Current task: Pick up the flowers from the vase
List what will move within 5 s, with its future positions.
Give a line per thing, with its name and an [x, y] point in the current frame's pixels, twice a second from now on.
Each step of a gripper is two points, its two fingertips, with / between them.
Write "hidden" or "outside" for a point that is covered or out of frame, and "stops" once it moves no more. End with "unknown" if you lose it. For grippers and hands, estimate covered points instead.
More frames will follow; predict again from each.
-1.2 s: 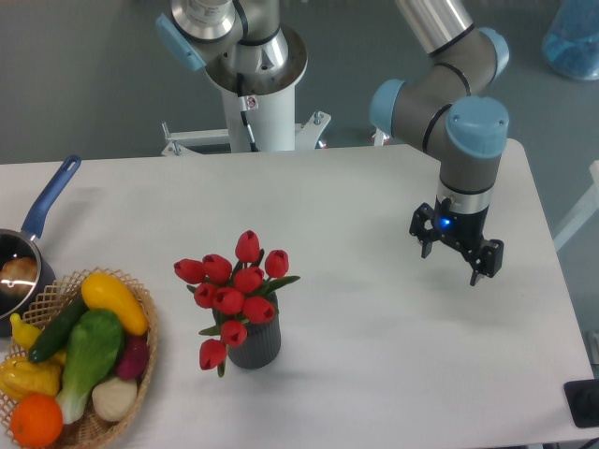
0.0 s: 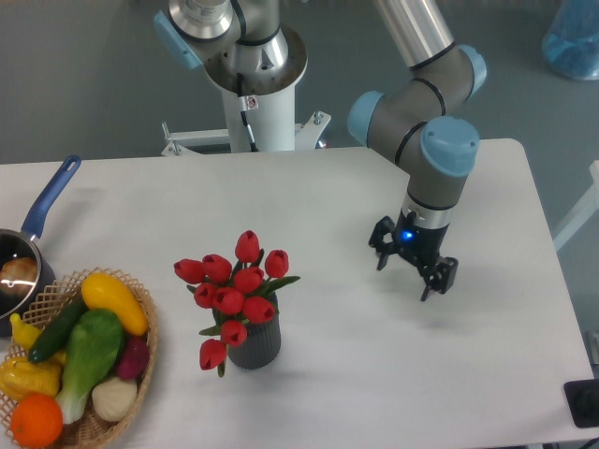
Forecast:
red tulip bouquet: [235, 297] [235, 297] [235, 297] [233, 297] [232, 297] [228, 302] [231, 293] [238, 275] [250, 253] [266, 233] [286, 209]
gripper: [427, 290]/[387, 263] [380, 304]/[338, 273] [330, 312]/[291, 276] [296, 304]/[254, 266] [263, 309]/[221, 264] [236, 297]/[236, 297] [235, 288]/[235, 288] [243, 270]/[243, 270] [255, 249]/[255, 249] [268, 235]/[268, 235] [286, 209]/[286, 209]

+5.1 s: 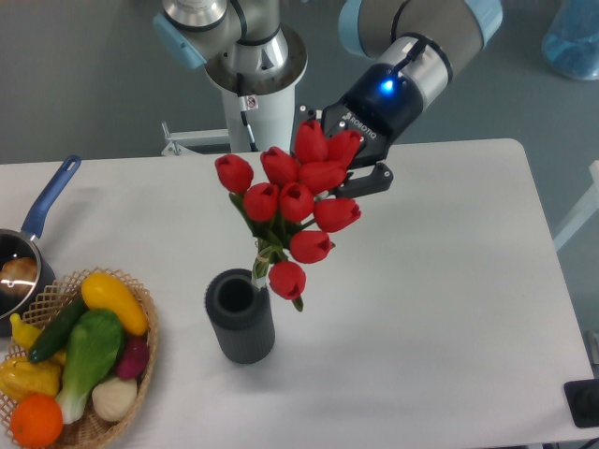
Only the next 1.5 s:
red tulip bouquet: [288, 206] [387, 211] [471, 229] [478, 279]
gripper: [287, 206]/[287, 206] [328, 187]/[328, 187] [465, 224]/[465, 224] [481, 266]/[481, 265]

